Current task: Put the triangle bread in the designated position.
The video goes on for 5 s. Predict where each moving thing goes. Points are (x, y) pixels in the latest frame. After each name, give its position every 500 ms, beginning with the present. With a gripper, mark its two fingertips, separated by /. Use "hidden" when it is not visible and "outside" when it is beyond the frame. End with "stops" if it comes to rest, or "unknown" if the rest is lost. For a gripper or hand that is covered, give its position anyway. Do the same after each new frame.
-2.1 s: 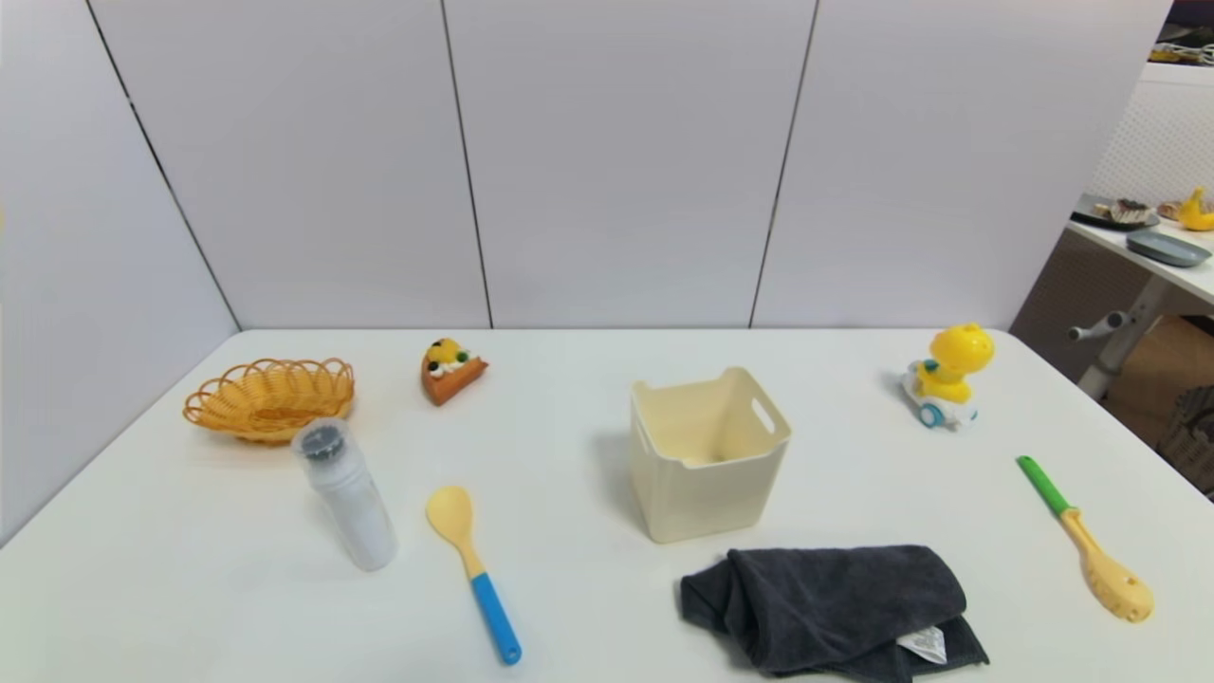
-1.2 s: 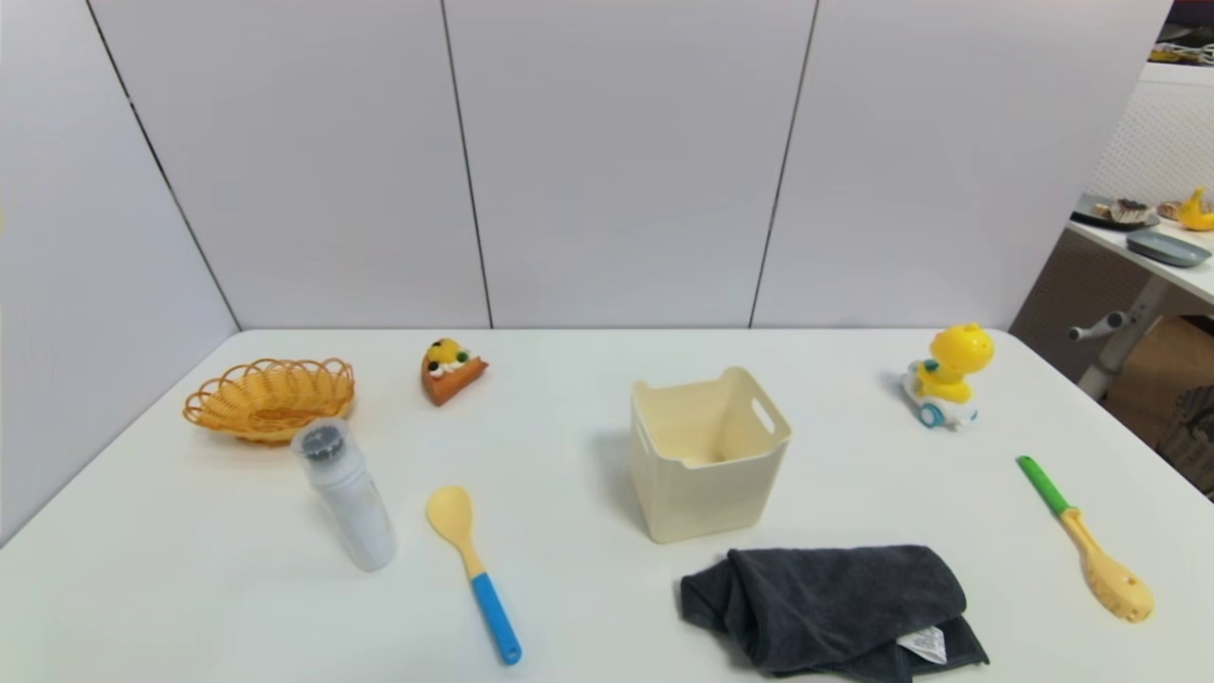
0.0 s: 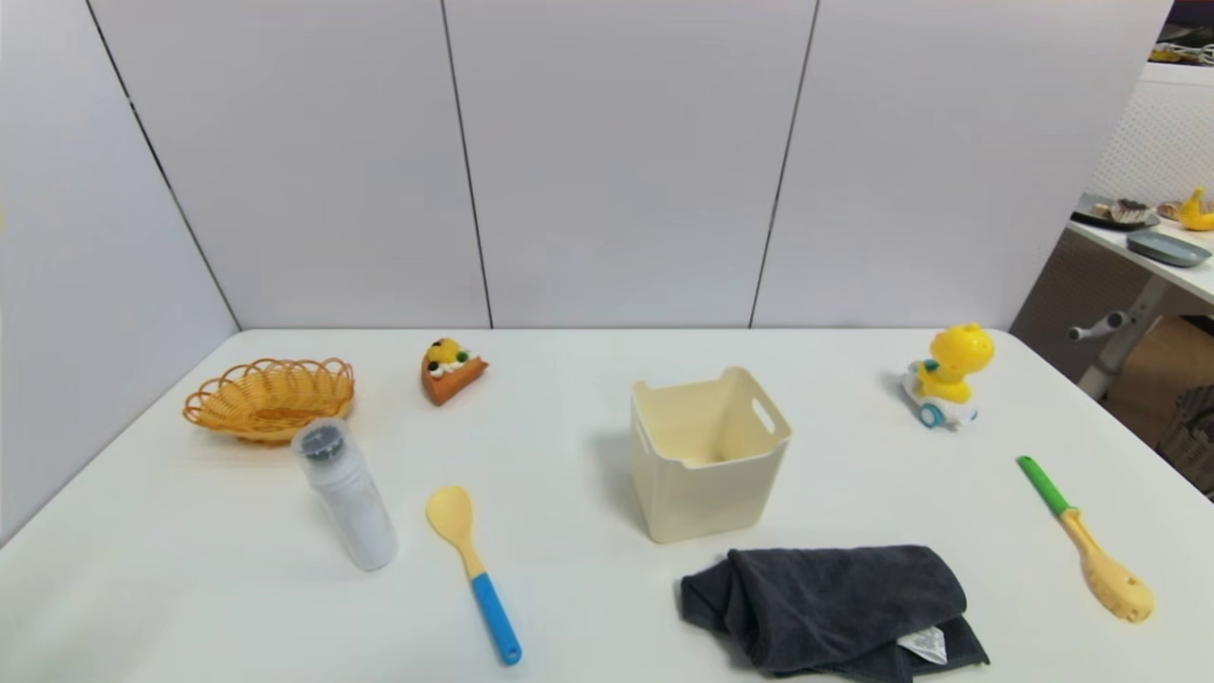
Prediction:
robot's left gripper: outside outside outside (218, 63)/(332, 73) (318, 180)/(407, 199) (343, 296)/(422, 316) (376, 316)/(446, 337) (405, 324)/(470, 342) (415, 345)/(477, 362) (420, 355)/(481, 373) (432, 360)/(484, 376)

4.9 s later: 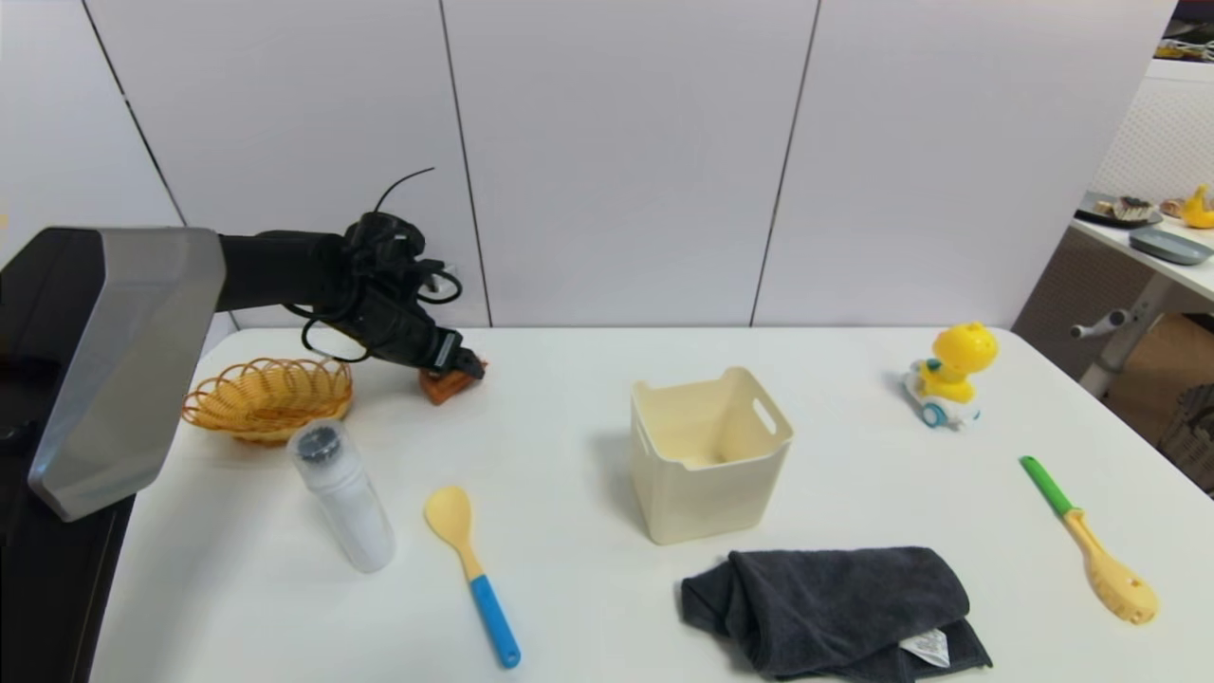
triangle bread with fruit topping: (450, 372) (447, 370) (440, 343) (358, 240) (198, 191) (37, 265) (112, 438) (183, 518) (209, 528) (223, 524) (233, 518)
robot's left gripper: (427, 357)/(486, 375) (442, 364)/(476, 374) (436, 336)/(468, 345) (378, 238)/(419, 246) (110, 109)/(175, 117) outside/(50, 240) (81, 423)/(142, 435) (163, 513)/(214, 524) (196, 526)/(241, 538) (187, 507)/(258, 526) (135, 368)/(231, 393)

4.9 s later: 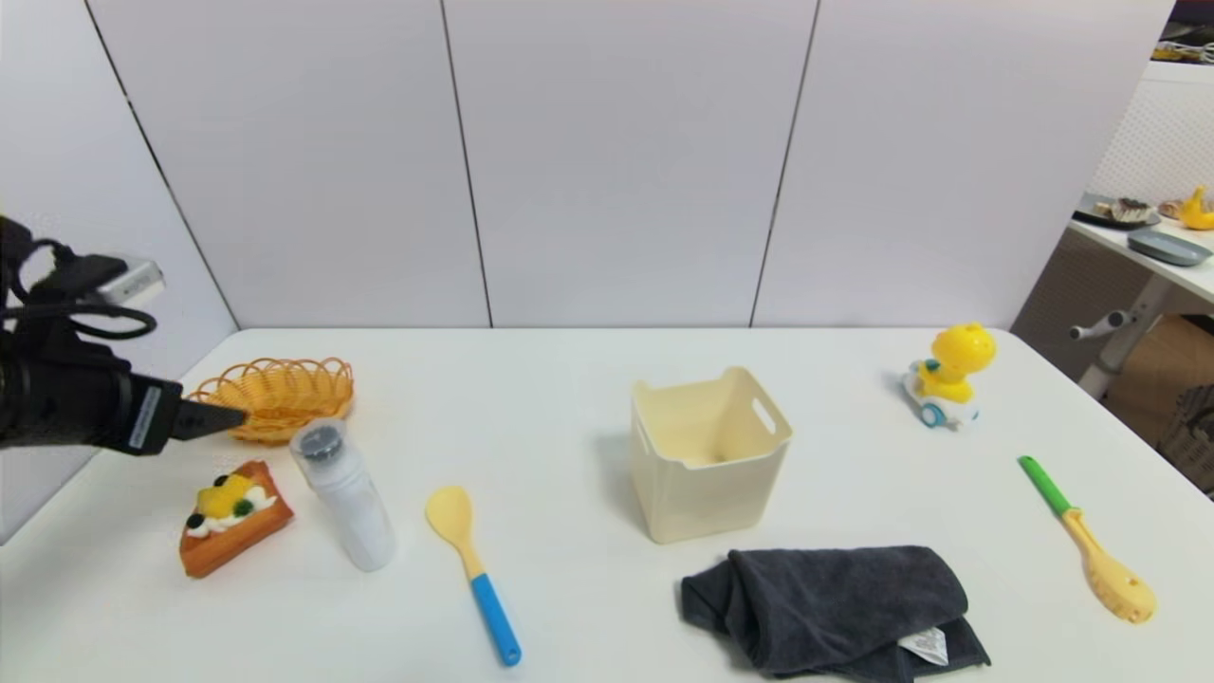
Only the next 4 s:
robot's left gripper: (148, 397)/(240, 420) outside/(94, 152) outside outside outside outside stops

